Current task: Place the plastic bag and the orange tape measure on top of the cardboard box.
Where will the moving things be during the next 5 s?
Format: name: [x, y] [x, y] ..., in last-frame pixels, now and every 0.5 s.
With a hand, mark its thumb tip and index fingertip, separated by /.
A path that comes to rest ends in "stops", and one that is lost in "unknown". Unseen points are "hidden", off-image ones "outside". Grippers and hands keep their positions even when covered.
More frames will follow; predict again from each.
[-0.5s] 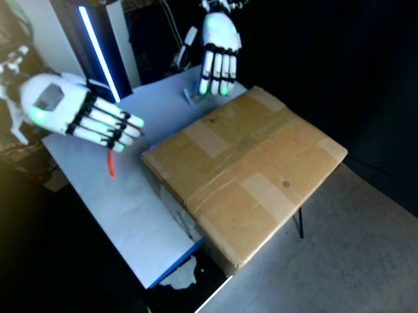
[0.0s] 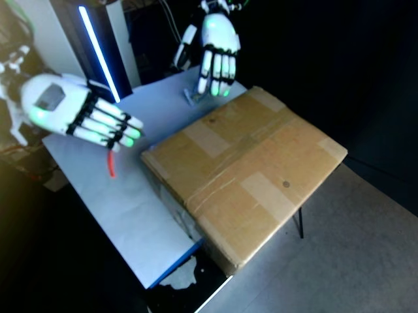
orange tape measure: [124, 136] [123, 137] [122, 138] [122, 138] [126, 135] [129, 131] [130, 114] [133, 96] [129, 76] [165, 98] [203, 159]
small plastic bag: [202, 95] [202, 95] [202, 95] [203, 94] [205, 92] [207, 90] [210, 77] [216, 61] [225, 55] [250, 63] [269, 95]
left robot hand: [113, 95]/[142, 125] [116, 105]/[145, 132] [120, 116]/[147, 138] [124, 125]/[150, 142] [128, 121]/[150, 137] [132, 118]/[150, 132] [133, 99]/[152, 112] [139, 77]/[163, 92] [144, 53]/[173, 69] [180, 75]/[212, 89] [212, 136]/[238, 147]
right robot hand: [176, 67]/[201, 92] [178, 72]/[201, 98] [180, 78]/[201, 104] [182, 83]/[203, 108] [190, 85]/[206, 103] [197, 88]/[210, 99] [201, 75]/[209, 85] [205, 56]/[212, 68] [209, 46]/[217, 57] [232, 52]/[250, 63] [250, 86]/[268, 96]

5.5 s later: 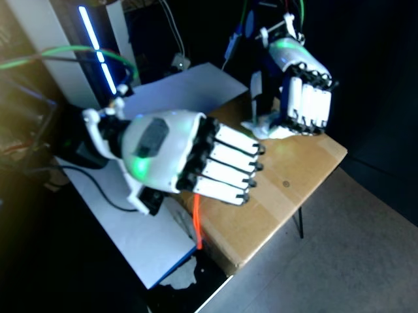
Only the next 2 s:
orange tape measure: [217, 176] [222, 171] [219, 166] [218, 162] [218, 162]
small plastic bag: [269, 125] [274, 130] [278, 136] stops
left robot hand: [224, 151]/[251, 162] [228, 146]/[255, 158] [238, 133]/[285, 149] [226, 105]/[277, 115] [183, 80]/[235, 87]
right robot hand: [255, 121]/[272, 134] [257, 125]/[275, 140] [244, 122]/[287, 156] [239, 98]/[296, 129] [250, 80]/[319, 74]

